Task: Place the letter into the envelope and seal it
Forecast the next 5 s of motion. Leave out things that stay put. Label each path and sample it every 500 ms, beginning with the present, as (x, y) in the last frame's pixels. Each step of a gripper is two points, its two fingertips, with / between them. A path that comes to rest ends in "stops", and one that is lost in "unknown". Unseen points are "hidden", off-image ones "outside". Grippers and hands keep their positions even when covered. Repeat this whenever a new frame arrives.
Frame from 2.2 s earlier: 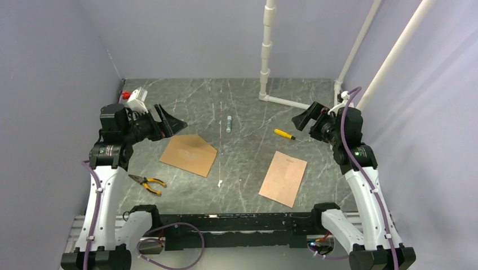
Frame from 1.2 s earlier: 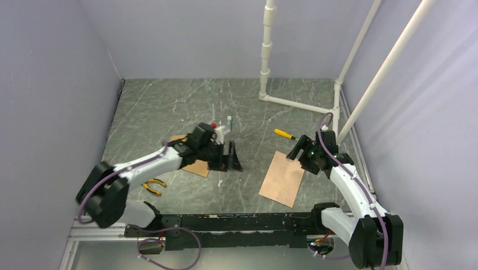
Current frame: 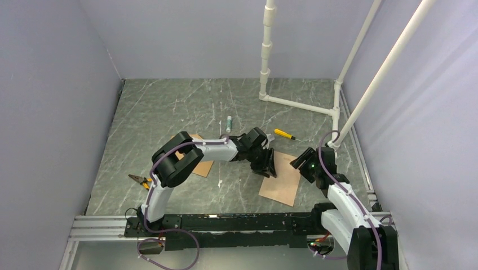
peach letter sheet: (282, 178) (272, 175) (269, 173) (274, 152) (271, 119) (269, 108) (263, 117) (255, 129) (247, 142) (243, 154) (245, 149)
robot's left gripper: (268, 176)/(275, 176) (259, 171)/(266, 170) (255, 170)/(263, 168) (241, 157)/(257, 155) (232, 127)/(245, 128) (244, 119)/(248, 118) (246, 120)/(246, 120) (247, 118)/(247, 118) (244, 137)/(244, 137) (240, 148)/(240, 148) (235, 138)/(240, 144)
robot's right gripper: (292, 163)/(300, 171) (288, 166)/(294, 171) (287, 167)/(287, 167) (286, 147)/(286, 147) (289, 111)/(289, 111) (293, 99)/(293, 99) (286, 115)/(288, 105) (281, 145)/(282, 124) (270, 142)/(275, 124) (257, 160)/(257, 149) (261, 156)/(261, 156)

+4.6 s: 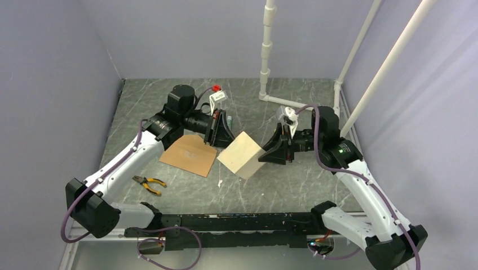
peach letter sheet: (242, 155) (245, 148) (245, 143) (245, 147) (244, 154) (247, 145) (251, 133) (254, 125) (252, 124) (251, 133) (251, 138)
robot's left gripper: (240, 148)/(240, 148) (227, 134)/(237, 140) (203, 126)/(220, 129) (243, 149)/(246, 157) (243, 156)/(243, 156) (245, 145)/(245, 145) (250, 127)/(250, 127) (251, 125)/(251, 125) (204, 139)/(222, 133) (159, 144)/(175, 132) (160, 149)/(175, 138)
robot's right gripper: (258, 159)/(258, 154) (261, 152)/(261, 152) (257, 140)/(257, 140) (250, 146)/(250, 146) (250, 150)/(250, 150) (260, 132)/(271, 123) (255, 127)/(257, 128) (257, 126)/(257, 126) (253, 125)/(253, 125) (252, 133)/(252, 133) (252, 137)/(252, 137)

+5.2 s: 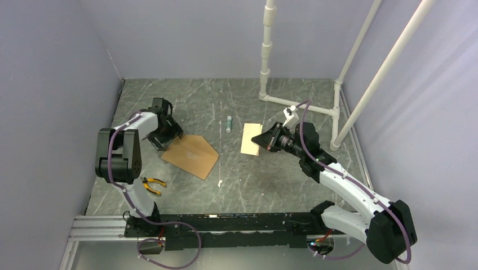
peach letter sheet: (252, 139) (247, 145) (238, 153) (230, 153) (227, 160) (225, 161) (224, 162) (223, 163) (222, 163) (222, 163) hidden
brown envelope: (190, 156) (210, 163) (217, 166) (218, 166) (219, 167) (219, 167) stops
robot's left gripper: (165, 150)/(180, 139) (190, 150)/(206, 143) (185, 143)/(202, 134) (191, 170)/(205, 160) (198, 170)/(206, 164) (201, 170)/(207, 165) stops
robot's right gripper: (253, 138)/(253, 138) (250, 145)/(250, 145) (236, 149)/(236, 149) (230, 154)/(230, 154) (227, 160)/(228, 160) (221, 164)/(221, 164) (224, 162)/(229, 162) (225, 162)/(227, 162) (224, 161)/(230, 160) (225, 159)/(227, 159) (218, 161)/(221, 161)

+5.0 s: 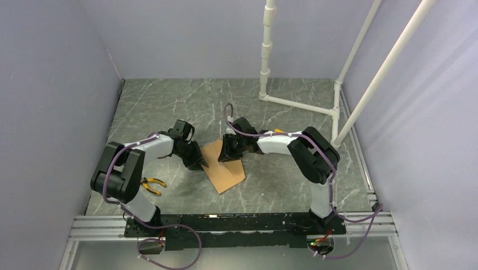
green and white glue stick: (229, 124) (229, 124) (229, 124) (229, 124) (230, 124) (232, 126) (222, 114) (220, 117) (221, 118) (223, 122) (225, 134)
small white glue cap: (229, 118) (229, 118) (229, 118) hidden hidden hidden (221, 106) (219, 108) (219, 108) (225, 113) (227, 126)
robot's left gripper: (202, 169)/(207, 166) (188, 167)/(200, 161) (176, 162)/(194, 153) (172, 159)/(191, 150) (172, 163)/(191, 155) (179, 162)/(198, 155) (206, 134)/(216, 132) (224, 124)/(226, 123) (228, 128)/(229, 128) (225, 132)/(226, 134) (224, 141)/(225, 144)
robot's right gripper: (218, 161)/(221, 161) (226, 145)/(233, 145) (250, 137)/(263, 137) (219, 118)/(232, 118) (224, 122)/(234, 122) (230, 124)/(233, 124) (219, 112)/(222, 112) (218, 114)/(219, 115) (218, 116)/(219, 116) (224, 115)/(235, 113) (222, 121)/(234, 119)

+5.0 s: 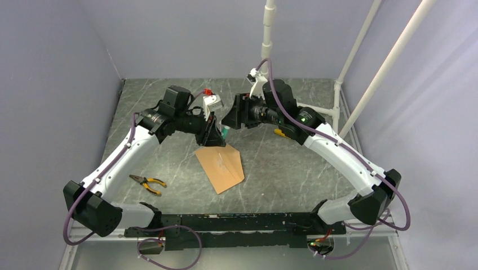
small white glue cap: (227, 126) (228, 127) (233, 124) (237, 122) (236, 125) (235, 128) (232, 134) (241, 128) (250, 123) hidden hidden
robot's left gripper: (224, 141)/(225, 144) (222, 136)/(226, 144) (227, 121)/(234, 132) (233, 128)/(235, 133) (232, 134)/(233, 136) (229, 139)/(229, 142) (229, 141)/(229, 144) (227, 142)/(227, 146) (222, 146)/(222, 150) stops
robot's right gripper: (222, 121)/(234, 119) (225, 124)/(227, 123) (235, 119)/(236, 119) (235, 119)/(236, 119) (235, 120)/(240, 120) (233, 132)/(239, 131) (229, 134)/(234, 133) (230, 136)/(231, 136) (247, 125)/(247, 124) (266, 125)/(269, 125) (277, 145)/(280, 145)

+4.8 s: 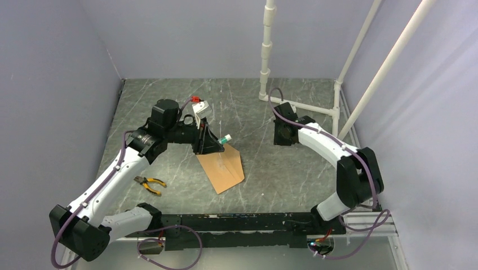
green and white glue stick: (223, 141) (223, 141) (224, 139) (225, 127) (229, 124) (232, 122) (230, 128) (230, 130) (222, 116) (218, 108) (216, 106)
robot's left gripper: (223, 146)/(224, 148) (223, 147)/(225, 149) (224, 146)/(225, 148) (228, 129)/(230, 131) (236, 121)/(237, 123) (239, 125)/(239, 127) (233, 128)/(237, 136) (236, 135)/(237, 136) (226, 114)/(228, 114) stops
robot's right gripper: (277, 143)/(280, 144) (277, 150)/(280, 151) (272, 150)/(284, 150) (259, 124)/(273, 126) (234, 119)/(241, 118) (232, 111)/(233, 111) (229, 119)/(230, 117) (224, 123)/(230, 117) (231, 127)/(245, 119) (218, 122)/(231, 115) (218, 119)/(222, 117)

